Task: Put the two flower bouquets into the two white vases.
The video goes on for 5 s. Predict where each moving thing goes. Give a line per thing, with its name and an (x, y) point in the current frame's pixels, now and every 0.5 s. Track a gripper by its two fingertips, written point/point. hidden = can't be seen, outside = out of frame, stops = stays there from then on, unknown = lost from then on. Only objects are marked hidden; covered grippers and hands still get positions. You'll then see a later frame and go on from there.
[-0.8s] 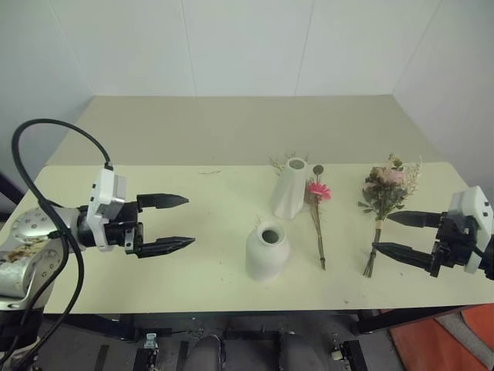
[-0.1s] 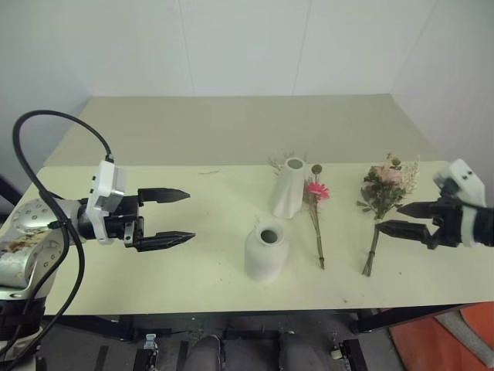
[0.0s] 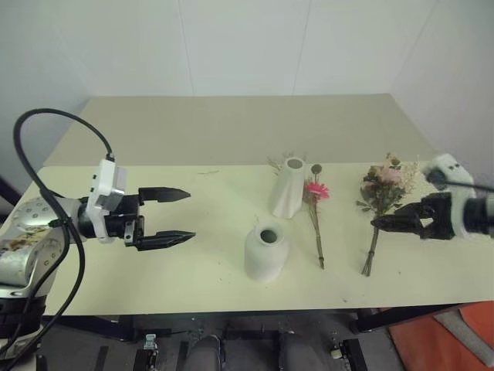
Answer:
pale pink rose bouquet: (387, 201) (387, 201) (378, 191) (368, 108) (357, 41) (340, 44) (329, 50) (310, 72) (297, 93) (299, 95) (300, 98)
left gripper: (191, 195)/(196, 233) (193, 195)/(197, 234) (194, 196)/(198, 234) (192, 184)/(198, 221) (188, 174)/(198, 208) (188, 176)/(198, 209) (188, 177)/(198, 210) (188, 177)/(198, 211) (188, 175)/(198, 210) (189, 176)/(194, 214) (189, 177)/(191, 217)
right gripper: (392, 213)/(370, 223) (380, 218)/(371, 224) (377, 209)/(374, 213) (349, 133)/(346, 137) (326, 71)/(322, 74) (312, 75)/(309, 78) (303, 84)/(299, 87) (303, 103)/(289, 109) (312, 120)/(283, 131) (309, 162)/(289, 172) (305, 205)/(296, 212)

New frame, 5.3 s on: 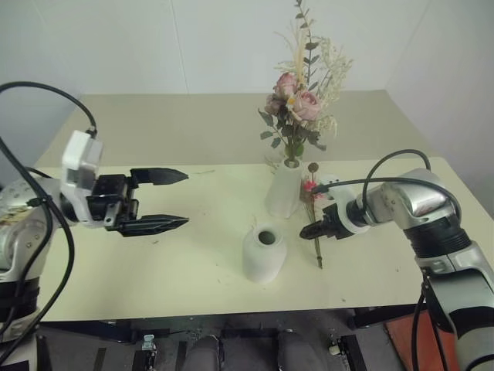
magenta daisy and dried grass bouquet: (310, 200) (348, 171) (405, 104) (373, 64) (305, 90) (292, 96) (284, 107) (288, 131) (268, 128) (225, 145) (219, 152)
left gripper: (189, 177)/(189, 220) (176, 189)/(171, 236) (173, 192)/(168, 239) (174, 195)/(168, 240) (174, 195)/(169, 240) (174, 194)/(168, 239) (175, 193)/(168, 239) (177, 194)/(171, 239) (180, 193)/(175, 238) stops
right gripper: (303, 230)/(299, 236) (340, 206)/(337, 210) (376, 158)/(372, 161) (332, 129)/(329, 132) (276, 164)/(273, 168) (265, 182)/(262, 186) (260, 200)/(255, 209) (272, 209)/(263, 237) (270, 193)/(264, 220) (281, 189)/(285, 216) (312, 202)/(312, 226)

